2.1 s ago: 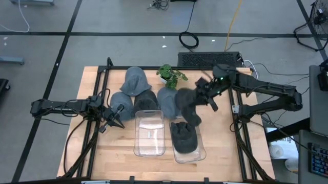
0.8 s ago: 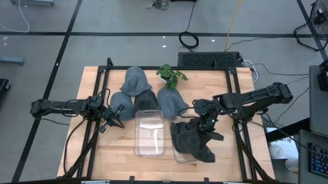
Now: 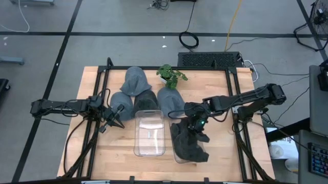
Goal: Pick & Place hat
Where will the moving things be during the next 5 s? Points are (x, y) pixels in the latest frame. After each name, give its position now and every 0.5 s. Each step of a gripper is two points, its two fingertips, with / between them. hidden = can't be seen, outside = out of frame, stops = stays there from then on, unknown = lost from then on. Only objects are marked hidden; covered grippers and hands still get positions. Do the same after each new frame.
black cap: (190, 146) (190, 145) (190, 144) (190, 144) (190, 144) (190, 144) (188, 133) (188, 127) (187, 133) (187, 139) (187, 141)
robot's right gripper: (188, 144)/(187, 142) (182, 133)/(179, 127) (187, 135)/(184, 126) (203, 141)/(202, 133) (198, 144)/(197, 137) (194, 146)/(192, 141) (192, 142)/(192, 142) (196, 133)/(196, 132) (200, 148)/(200, 148) (194, 148)/(194, 148) (183, 128)/(182, 128)

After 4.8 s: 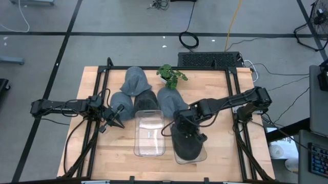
black cap: (187, 142) (187, 140) (187, 139) (187, 139) (187, 139) (187, 138) (187, 137) (187, 136) stops
robot's right gripper: (187, 136)/(187, 135) (179, 127)/(179, 127) (182, 126)/(181, 126) (180, 127)/(178, 121) (193, 137)/(192, 133) (196, 135)/(196, 135) (196, 130)/(196, 130) (193, 129)/(193, 129) (191, 139)/(191, 139) (190, 137)/(190, 137) (191, 136)/(191, 136)

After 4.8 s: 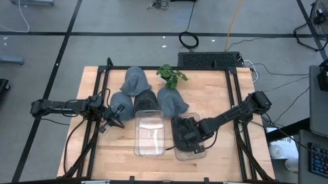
clear plastic bin: (189, 136) (189, 136) (189, 136) (189, 135) (190, 133) (191, 132) (191, 132) (190, 130) (188, 129) (188, 128) (191, 131)
robot's right gripper: (191, 136)/(191, 136) (191, 135)/(191, 135) (191, 122)/(191, 122) (197, 114)/(197, 114) (197, 115)/(197, 115) (190, 115)/(190, 115) (195, 128)/(195, 128) (198, 131)/(198, 131) (196, 127)/(196, 127) (203, 141)/(203, 141) (205, 147)/(205, 147)

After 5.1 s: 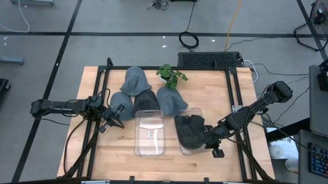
black cap: (146, 104) (146, 104) (146, 104) (146, 104) (146, 104) (146, 104) (146, 104) (146, 104) (146, 104) (146, 103) (152, 108)
robot's left gripper: (124, 128)/(124, 129) (124, 128)/(124, 129) (124, 128)/(124, 129) (124, 128)/(124, 129) (122, 124)/(121, 125) (128, 115)/(127, 116) (135, 99)/(135, 100) (140, 95)/(143, 100) (140, 96)/(144, 101) (142, 98)/(142, 99) (147, 97)/(147, 97)
robot's right gripper: (206, 149)/(206, 149) (205, 158)/(205, 158) (204, 141)/(204, 141) (204, 119)/(204, 119) (207, 116)/(207, 115) (207, 117)/(207, 115) (207, 117)/(207, 115) (206, 114)/(206, 113) (205, 113)/(205, 111) (204, 114)/(204, 112) (202, 111)/(202, 109)

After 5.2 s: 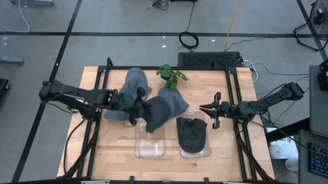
black cap: (156, 112) (165, 119) (170, 124) (169, 124) (166, 120) (164, 108) (171, 91) (176, 77) (169, 79) (164, 82) (160, 83)
robot's left gripper: (153, 107)/(153, 107) (162, 117)/(162, 118) (166, 121)/(166, 121) (166, 121)/(166, 121) (167, 122)/(166, 125) (159, 125)/(158, 129) (149, 101)/(150, 105) (157, 98)/(158, 101) (155, 95)/(155, 98) (153, 87)/(153, 97) (153, 90)/(151, 101)
robot's right gripper: (200, 108)/(200, 106) (190, 118)/(188, 113) (182, 122)/(180, 117) (180, 126)/(178, 123) (180, 124)/(180, 124) (179, 120)/(179, 120) (182, 96)/(182, 96) (185, 93)/(185, 93) (171, 98)/(171, 98) stops

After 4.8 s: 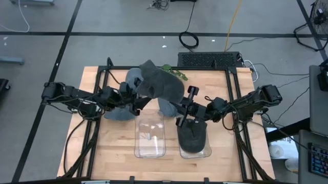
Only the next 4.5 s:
black cap: (160, 83) (160, 82) (158, 82) (156, 86) (159, 117) (165, 131) (175, 139) (177, 143) stops
robot's left gripper: (153, 86)/(152, 98) (155, 92)/(153, 102) (155, 96)/(155, 97) (153, 100)/(153, 100) (153, 127)/(153, 128) (158, 140)/(158, 140) (165, 148)/(165, 148) stops
robot's right gripper: (171, 101)/(171, 101) (170, 98)/(170, 98) (165, 102)/(166, 100) (168, 121)/(168, 117) (182, 121)/(182, 118) (181, 110)/(182, 107) (182, 117)/(180, 110) (180, 131)/(176, 124) (180, 134)/(175, 128) (176, 139)/(172, 133)

